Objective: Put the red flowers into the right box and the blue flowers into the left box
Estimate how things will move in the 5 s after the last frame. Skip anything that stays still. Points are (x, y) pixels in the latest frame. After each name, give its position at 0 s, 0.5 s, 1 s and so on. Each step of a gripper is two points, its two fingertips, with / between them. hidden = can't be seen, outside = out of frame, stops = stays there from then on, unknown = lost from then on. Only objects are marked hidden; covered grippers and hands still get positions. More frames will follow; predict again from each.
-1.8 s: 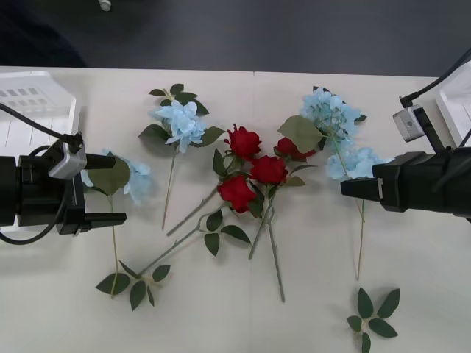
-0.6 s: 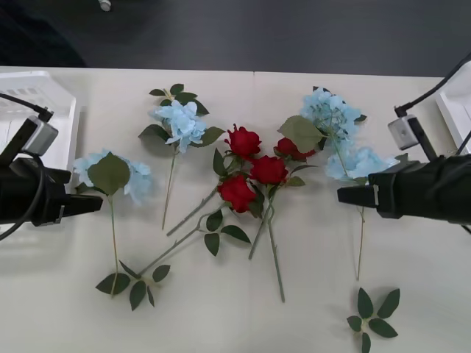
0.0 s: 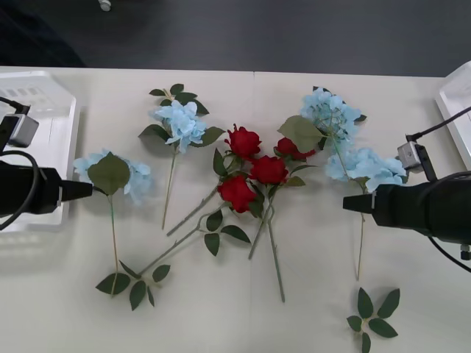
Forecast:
blue hydrangea flower: (113, 193) (113, 193) (113, 193) (114, 193) (116, 192) (120, 192) (114, 180) (73, 147) (13, 107) (4, 110) (6, 123)
blue hydrangea flower: (366, 186) (366, 186) (366, 186) (366, 186) (366, 186) (365, 186) (364, 186) (364, 186) (363, 187) (383, 178) (407, 166)
green leaf sprig: (133, 284) (133, 284) (133, 284) (133, 284) (133, 284) (134, 284) (140, 284) stops
robot's left gripper: (87, 189)/(50, 184) (91, 191)/(49, 198) (107, 195)/(71, 208) (126, 211)/(91, 221) (136, 209)/(101, 217) (122, 213)/(115, 213) (122, 209)/(121, 209) (78, 161)/(78, 161) outside outside outside
robot's right gripper: (346, 203)/(377, 208) (354, 193)/(387, 209) (380, 196)/(420, 216) (375, 213)/(415, 234) (362, 215)/(401, 233) (352, 218)/(392, 227) (351, 211)/(391, 213) (337, 204)/(373, 207) (332, 200)/(366, 202) (351, 206)/(355, 207) (383, 200)/(383, 201)

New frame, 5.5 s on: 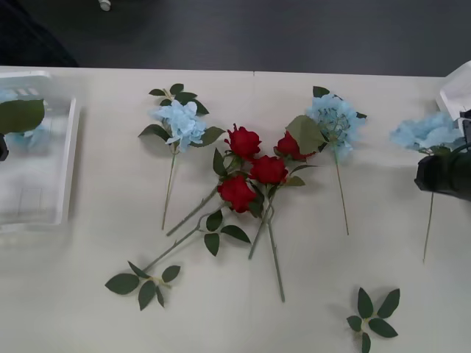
blue hydrangea flower: (432, 154) (427, 101) (394, 71) (315, 82) (259, 96) (248, 116) (231, 124) (211, 122) (197, 123) (189, 122) (177, 114)
robot's left gripper: (2, 149)/outside (12, 126)/outside (48, 138)/(21, 136) (97, 174)/(82, 148) (138, 208)/(136, 167) (169, 220)/(170, 177) (206, 207)/(204, 164) (237, 212)/(233, 171) (242, 206)/(241, 185) (241, 194)/(241, 194) (233, 187)/(233, 186)
robot's right gripper: (427, 180)/(427, 180) (411, 124)/(411, 124) (369, 102)/(369, 102) (294, 103)/(294, 103) (241, 121)/(242, 121) (241, 156)/(241, 156) (213, 150)/(213, 150) (211, 147)/(211, 147) (192, 147)/(192, 147) (191, 148)/(191, 148) (182, 156)/(200, 130)

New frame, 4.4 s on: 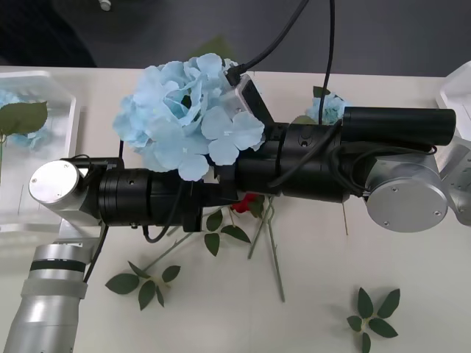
blue hydrangea flower: (10, 138) (10, 138) (10, 138) (10, 138) (10, 138) (10, 138) (10, 138) (11, 138) (15, 138) (22, 139) (22, 139)
blue hydrangea flower: (191, 124) (180, 115) (168, 107) (80, 105) (15, 99) hidden hidden hidden hidden hidden hidden
robot's left gripper: (241, 194)/(241, 194) (235, 188)/(235, 188) (227, 183)/(227, 183) (151, 175)/(151, 175) (63, 167)/(62, 167) outside outside outside outside (0, 176)/outside (3, 153)/outside
robot's right gripper: (191, 148)/(191, 148) (185, 152)/(198, 133) (202, 160)/(228, 120) (288, 156)/(317, 126) (331, 147)/(363, 132) (325, 160)/(358, 144) (310, 178)/(345, 163) (313, 178)/(347, 164) (294, 169)/(331, 163) (304, 160)/(340, 160) (316, 161)/(353, 164)

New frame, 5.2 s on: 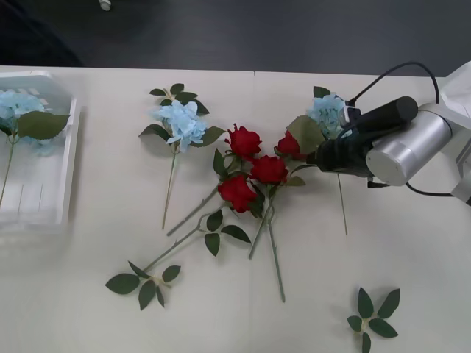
blue hydrangea flower: (328, 141) (327, 132) (326, 122) (335, 103) (340, 88) (322, 86) (300, 90) (279, 125) (251, 144) (241, 145) (237, 144)
blue hydrangea flower: (179, 141) (179, 141) (179, 141) (179, 141) (179, 141) (182, 142) (188, 144) (188, 137) (130, 117) (44, 119) hidden
robot's left gripper: outside (65, 163)/(33, 163) (125, 172)/(91, 161) (157, 155)/(124, 148) (181, 158)/(149, 151) (196, 164)/(165, 156) (186, 162)/(181, 160) (188, 159)/(188, 158) (131, 139)/(131, 139) (36, 148)/(36, 148) outside
robot's right gripper: (310, 160)/(345, 164) (316, 162)/(338, 164) (327, 149)/(327, 149) (339, 126)/(339, 126) (343, 115)/(343, 115) (334, 120)/(334, 119) (305, 123)/(305, 123) (287, 155)/(287, 155) (261, 176)/(261, 176) (251, 179)/(251, 179) (251, 170)/(252, 170)

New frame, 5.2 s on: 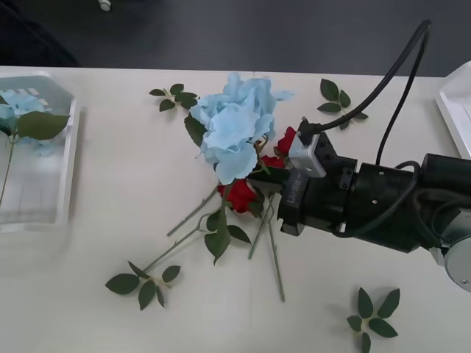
blue hydrangea flower: (236, 144) (230, 139) (219, 136) (187, 136) (168, 134) (169, 130) (169, 125) stops
blue hydrangea flower: hidden hidden (17, 129) (41, 140) (58, 148) (62, 151) (67, 154) stops
robot's left gripper: outside outside outside (0, 130)/outside (39, 152)/(11, 152) (72, 190)/(63, 166) (131, 216)/(126, 181) (178, 207)/(172, 178) (209, 205)/(205, 175) (232, 200)/(227, 177) (236, 190)/(236, 190)
robot's right gripper: (250, 171)/(250, 171) (228, 164)/(228, 164) (224, 167)/(224, 167) (197, 169)/(197, 168) (176, 162)/(176, 162) (178, 158)/(178, 158) (179, 153)/(179, 153) stops

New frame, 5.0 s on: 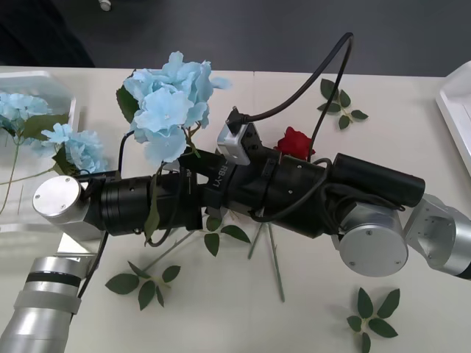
blue hydrangea flower: (171, 124) (160, 112) (148, 99) (100, 85) (33, 97) (2, 124) hidden hidden hidden hidden hidden
robot's left gripper: (236, 190)/(236, 190) (236, 190)/(236, 190) (231, 186)/(231, 186) (192, 170)/(192, 170) (111, 153)/(111, 153) (24, 158)/(24, 158) outside outside outside outside (12, 177)/outside
robot's right gripper: (180, 152)/(180, 152) (180, 151)/(180, 151) (167, 168)/(195, 126) (182, 175)/(210, 128) (206, 132)/(234, 95) (232, 131)/(254, 103) (250, 159)/(278, 146) (240, 168)/(278, 171) (238, 176)/(280, 186) (249, 176)/(289, 188) (264, 178)/(304, 189)

